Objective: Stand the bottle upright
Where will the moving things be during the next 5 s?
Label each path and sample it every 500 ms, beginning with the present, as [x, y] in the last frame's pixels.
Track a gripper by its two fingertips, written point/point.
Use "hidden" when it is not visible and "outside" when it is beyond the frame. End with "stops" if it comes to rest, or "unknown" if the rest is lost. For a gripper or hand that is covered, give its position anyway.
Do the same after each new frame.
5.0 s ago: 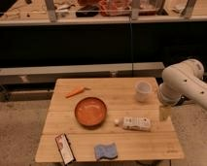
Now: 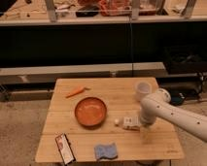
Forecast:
robot's right gripper: [142, 139]/[138, 118] [141, 140]/[136, 118] [140, 139]/[136, 120] [140, 138]/[137, 122] [139, 131]/[138, 127] [139, 128]/[138, 126] [139, 127]/[138, 126] [139, 128]/[139, 126] [140, 128]/[140, 126] [142, 132]/[139, 124] [142, 129]/[141, 125]

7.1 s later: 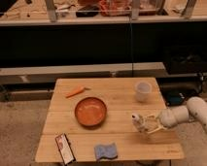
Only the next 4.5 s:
clear plastic bottle with white label: [139, 123] [138, 123] [137, 122] [133, 122] [130, 123] [128, 126] [127, 128] stops
robot's right gripper: [144, 129]/[144, 128] [144, 130]/[143, 128] [140, 128]/[139, 127] [134, 128]/[133, 126] [130, 129]/[130, 127] [129, 130]/[129, 129] [128, 132]/[127, 130] [129, 139]/[124, 124] [132, 144]/[124, 121] [132, 145]/[124, 122]

